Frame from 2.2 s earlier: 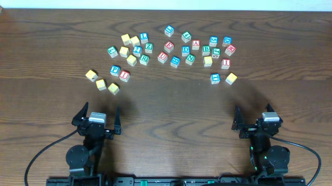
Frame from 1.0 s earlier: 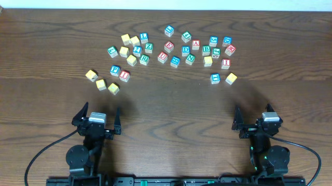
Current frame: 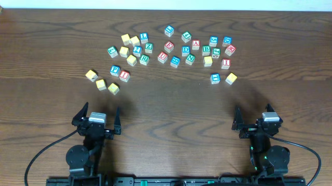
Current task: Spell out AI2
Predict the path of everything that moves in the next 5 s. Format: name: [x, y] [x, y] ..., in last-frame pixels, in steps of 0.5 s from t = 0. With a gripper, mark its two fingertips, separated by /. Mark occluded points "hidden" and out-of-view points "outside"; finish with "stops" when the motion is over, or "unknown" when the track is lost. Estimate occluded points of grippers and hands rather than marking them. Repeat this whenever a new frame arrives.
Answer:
robot's left gripper: [89, 103]/[117, 107] [89, 103]/[117, 107] [89, 103]/[117, 107] [89, 103]/[117, 107] [89, 100]/[117, 104] [85, 82]/[113, 85] [84, 66]/[113, 70] [83, 39]/[111, 41] [89, 36]/[114, 37] stops
robot's right gripper: [237, 106]/[266, 104] [237, 106]/[266, 104] [237, 106]/[266, 104] [237, 106]/[266, 104] [238, 104]/[267, 102] [242, 92]/[273, 89] [234, 67]/[264, 62] [223, 22]/[250, 18] [191, 19]/[212, 15] [186, 25]/[204, 22] [181, 36]/[198, 33]

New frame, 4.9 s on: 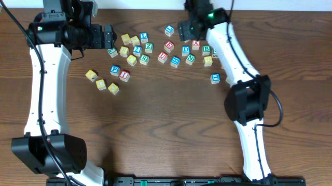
red letter A block: [196, 45] [196, 45] [196, 45] [196, 45] [196, 45] hidden hidden hidden [187, 67] hidden hidden
robot's right gripper: [183, 33]/[200, 29] [187, 40]/[202, 39] [190, 38]/[204, 39] [191, 37]/[203, 38] [193, 42]/[201, 42] [193, 42]/[199, 42] [195, 43]/[199, 43] [199, 36]/[204, 35] [177, 74]/[182, 73] [155, 93]/[159, 91] [151, 86]/[156, 86]

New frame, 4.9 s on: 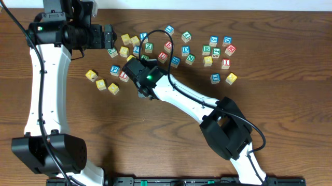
robot's right gripper: [151, 87]/[156, 87] [154, 88]/[159, 88] [153, 87]/[162, 87] [152, 88]/[163, 89] [150, 88]/[162, 89] [152, 88]/[158, 88] [149, 87]/[162, 89] [153, 87]/[160, 88] [151, 87]/[161, 89] [156, 84]/[167, 84] [157, 83]/[167, 83]

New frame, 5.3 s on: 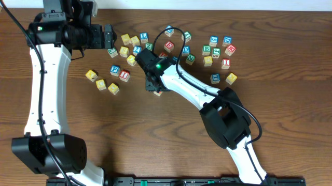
robot's right gripper: [155, 86]/[164, 86] [154, 88]/[163, 88] [154, 91]/[164, 91] [154, 89]/[163, 88] [155, 88]/[162, 88] [156, 88]/[163, 88] [155, 88]/[163, 88] [155, 88]/[163, 89] [155, 88]/[161, 89] [155, 86]/[164, 88] [170, 57]/[185, 58]

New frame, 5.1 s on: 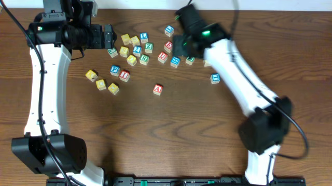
red letter I block: [125, 76] [125, 76] [125, 76] [125, 76] [125, 76] [125, 76] [125, 76] [126, 76] [127, 76] [136, 77] [157, 85]
robot's left gripper: [89, 35]/[114, 36] [89, 36]/[115, 36] [113, 40]/[124, 41] [122, 62]/[132, 62] [120, 67]/[133, 68] [120, 71]/[133, 72] [121, 70]/[133, 72] [122, 74]/[132, 76] [124, 74]/[130, 75] [133, 59]/[139, 59] [173, 79]/[179, 81]
robot's right gripper: [176, 47]/[192, 48] [204, 51]/[223, 52] [212, 50]/[233, 52] [212, 51]/[233, 53] [212, 52]/[234, 54] [212, 52]/[234, 54] [212, 52]/[234, 54] [212, 52]/[234, 54] [212, 52]/[234, 54] [215, 48]/[236, 51] [233, 46]/[254, 51]

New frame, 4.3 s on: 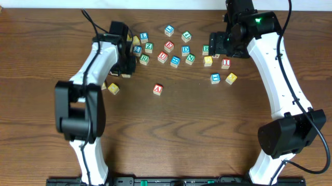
red letter I block: [126, 73] [147, 81] [169, 89] hidden hidden hidden hidden hidden [164, 86] stops
robot's left gripper: [124, 70]/[130, 70] [161, 70]/[167, 72] [173, 87]/[179, 89] [168, 88]/[174, 89] [166, 88]/[171, 90] [166, 85]/[171, 87] [161, 82]/[167, 83] [160, 85]/[169, 84] [160, 83]/[171, 82] [142, 54]/[157, 53] [113, 28]/[129, 28]
robot's right gripper: [211, 50]/[234, 52] [227, 46]/[248, 50] [233, 47]/[254, 52] [233, 48]/[255, 53] stops

